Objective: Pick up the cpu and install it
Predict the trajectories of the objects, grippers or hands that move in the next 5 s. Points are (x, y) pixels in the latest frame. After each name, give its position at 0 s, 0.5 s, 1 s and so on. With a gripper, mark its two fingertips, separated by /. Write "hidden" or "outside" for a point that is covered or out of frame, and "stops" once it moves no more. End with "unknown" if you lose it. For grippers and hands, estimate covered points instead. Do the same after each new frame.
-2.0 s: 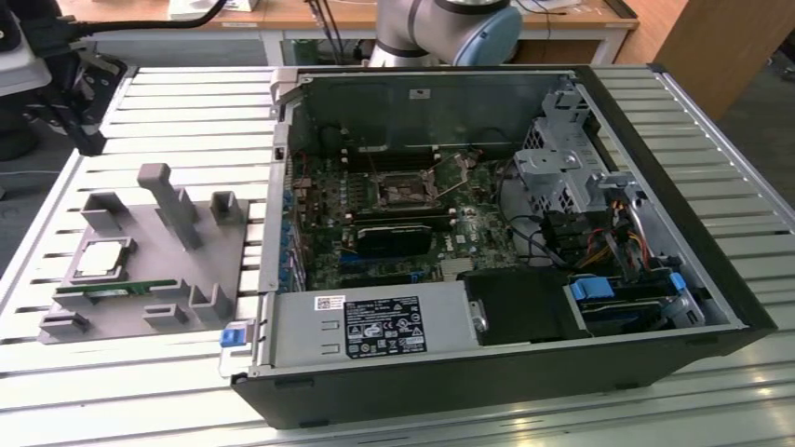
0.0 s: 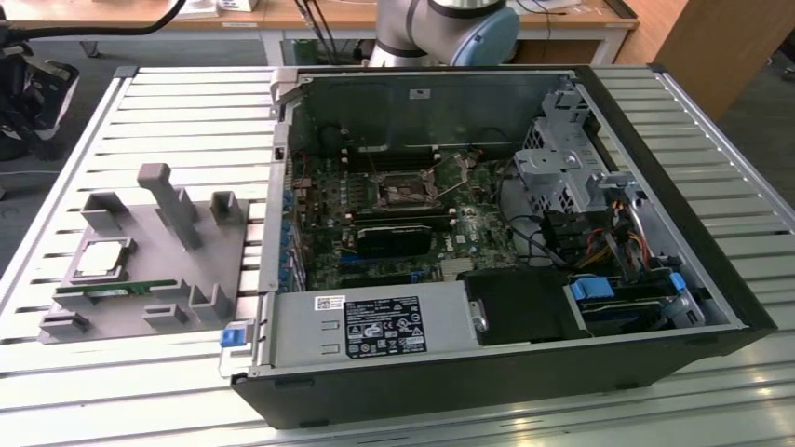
gripper: (59, 165)/(59, 165) (55, 166)/(54, 166) (49, 167)/(48, 167) (39, 168)/(38, 168) (35, 169)/(35, 169) (37, 171)/(36, 171) (40, 175)/(39, 175) (42, 179)/(41, 179) (42, 183)/(42, 183) (43, 186)/(42, 186) (44, 189)/(44, 189)

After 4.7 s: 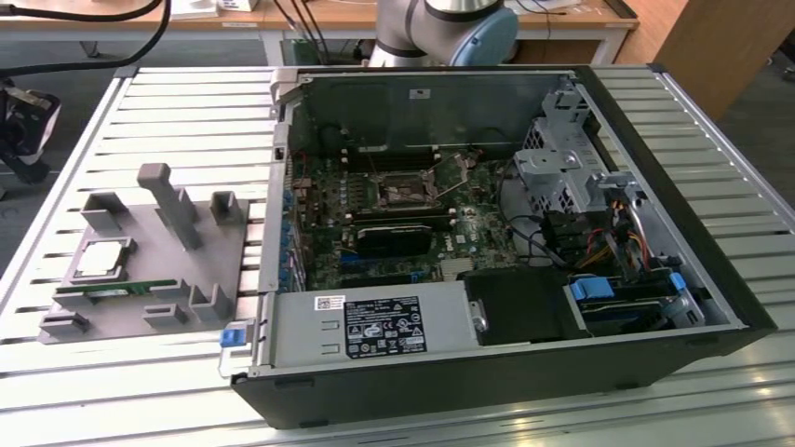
gripper: (44, 188)/(43, 188) (44, 190)/(44, 190) (49, 194)/(39, 194) (61, 197)/(28, 197) (70, 202)/(22, 201) (72, 207)/(22, 207) (73, 212)/(24, 211) (75, 214)/(26, 214) (77, 216)/(28, 216) (79, 219)/(31, 219) (81, 221)/(33, 221)

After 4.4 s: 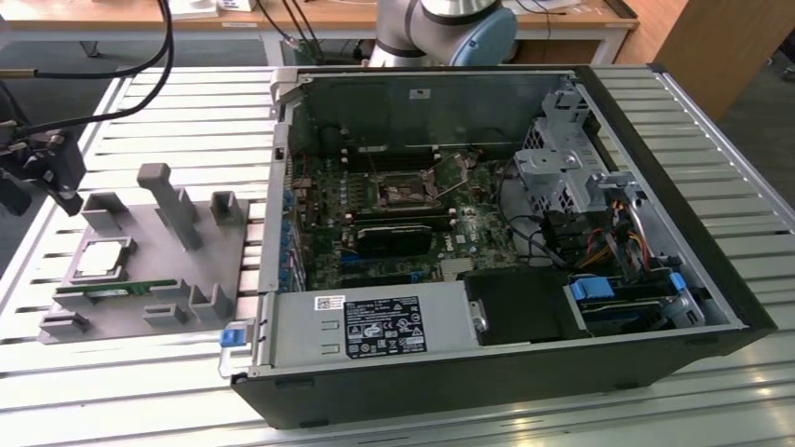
gripper: (79, 218)/(30, 218) (80, 221)/(33, 220) (82, 223)/(34, 222) (84, 225)/(36, 224) (85, 226)/(37, 225) (85, 227)/(38, 226) (86, 227)/(39, 227) (87, 228)/(40, 228) stops

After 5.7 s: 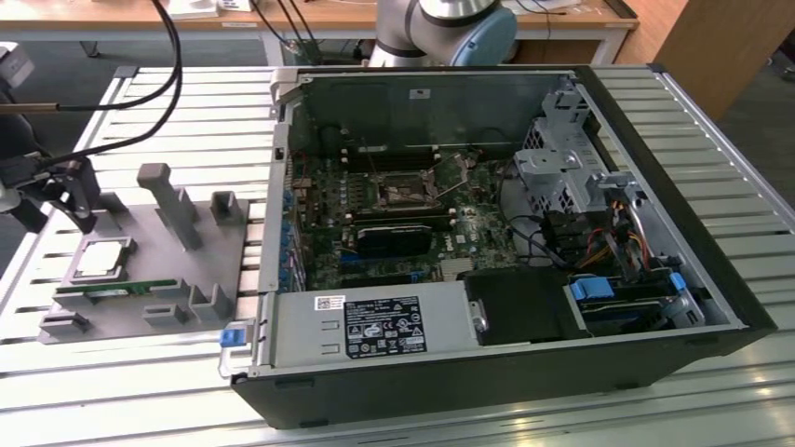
gripper: (92, 236)/(47, 235) (94, 238)/(49, 238) (96, 241)/(51, 241) (98, 243)/(53, 243) (104, 244)/(49, 244) (109, 246)/(49, 246) (111, 248)/(52, 248) (112, 248)/(54, 249) (114, 249)/(55, 250) (116, 251)/(58, 252) (117, 254)/(60, 254)

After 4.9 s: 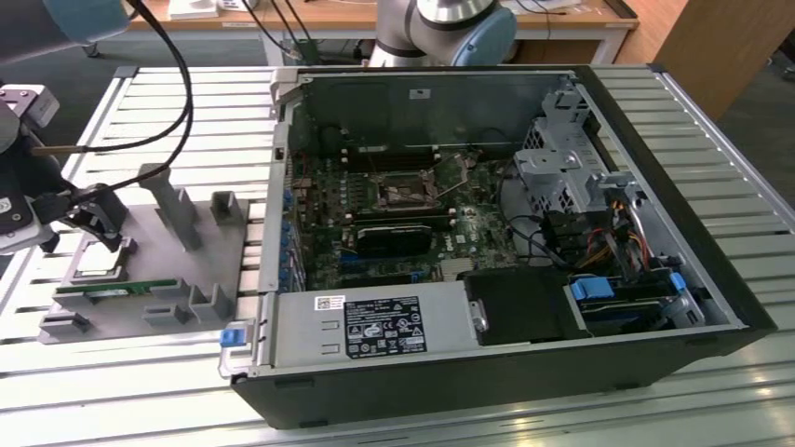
gripper: (117, 253)/(60, 254) (119, 255)/(62, 256) (122, 257)/(65, 259) (125, 260)/(69, 261) (125, 262)/(71, 263) (124, 263)/(75, 264) (125, 264)/(77, 265) (122, 265)/(80, 266) stops

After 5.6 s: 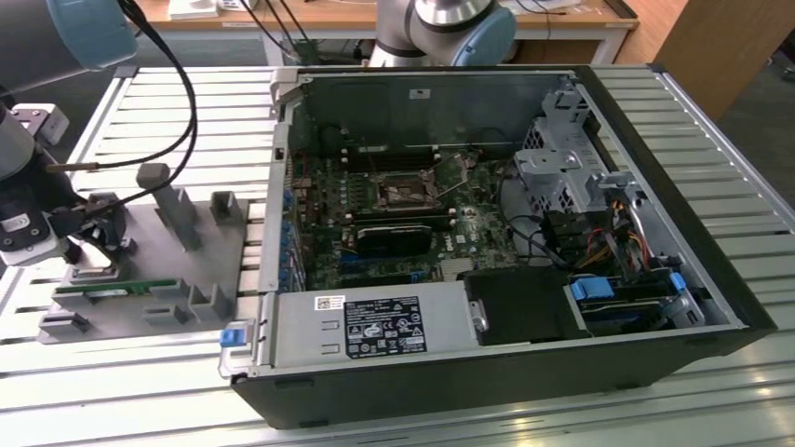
silver CPU chip: (96, 255) (91, 250) (87, 246) (82, 241) (78, 236) (73, 232) (69, 228) (67, 226) (66, 225) stops
gripper: (118, 264)/(82, 265) (114, 260)/(78, 261) (111, 256)/(74, 257) (107, 252)/(69, 253) (102, 247)/(64, 248) (96, 240)/(57, 241) (93, 237)/(54, 238) (91, 234)/(51, 235) stops

